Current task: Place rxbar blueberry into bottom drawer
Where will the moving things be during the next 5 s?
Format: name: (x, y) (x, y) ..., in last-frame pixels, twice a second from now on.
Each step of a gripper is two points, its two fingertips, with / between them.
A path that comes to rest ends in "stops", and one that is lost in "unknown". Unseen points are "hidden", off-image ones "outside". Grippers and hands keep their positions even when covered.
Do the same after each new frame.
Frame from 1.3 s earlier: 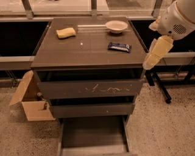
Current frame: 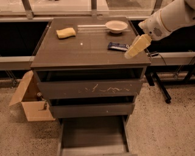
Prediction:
blue rxbar blueberry bar: (119, 47) (119, 47) (119, 47) (119, 47) (119, 47) (119, 47) (119, 47) (119, 47) (117, 42) (113, 39) (110, 43)
robot gripper with yellow fingers: (127, 56)/(139, 24) (121, 53)/(132, 27) (116, 52)/(127, 31) (113, 53)/(124, 35) (114, 55)/(124, 37) (114, 55)/(123, 39) (114, 52)/(120, 41) (115, 49)/(119, 42) (113, 44)/(116, 37) (110, 41)/(112, 32) (107, 45)/(109, 37)

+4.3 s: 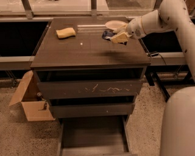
blue rxbar blueberry bar: (115, 38) (111, 41) (108, 46) (105, 51) (102, 57) (97, 77) (94, 99) (95, 102) (97, 112) (99, 123) (100, 131)
robot gripper with yellow fingers: (111, 40)/(113, 32) (108, 43)/(110, 35) (105, 48)/(107, 40) (101, 54)/(102, 45) (97, 60)/(99, 51) (93, 81)/(94, 71) (91, 102)/(92, 93) (91, 105)/(92, 96) (93, 115)/(94, 105) (95, 126)/(96, 116) (96, 135)/(97, 125)

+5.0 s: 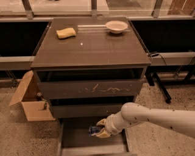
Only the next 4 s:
blue rxbar blueberry bar: (100, 131) (101, 135) (100, 136) (100, 139) (99, 142) (99, 144) (99, 147) (98, 150) (98, 150)
robot gripper with yellow fingers: (96, 135)/(97, 125) (97, 139)/(98, 129) (96, 140)/(97, 130) (97, 143)/(97, 133) (97, 145)/(96, 137) (96, 147)/(96, 139) (96, 150)/(96, 142) (98, 152)/(98, 137) (103, 154)/(103, 129)

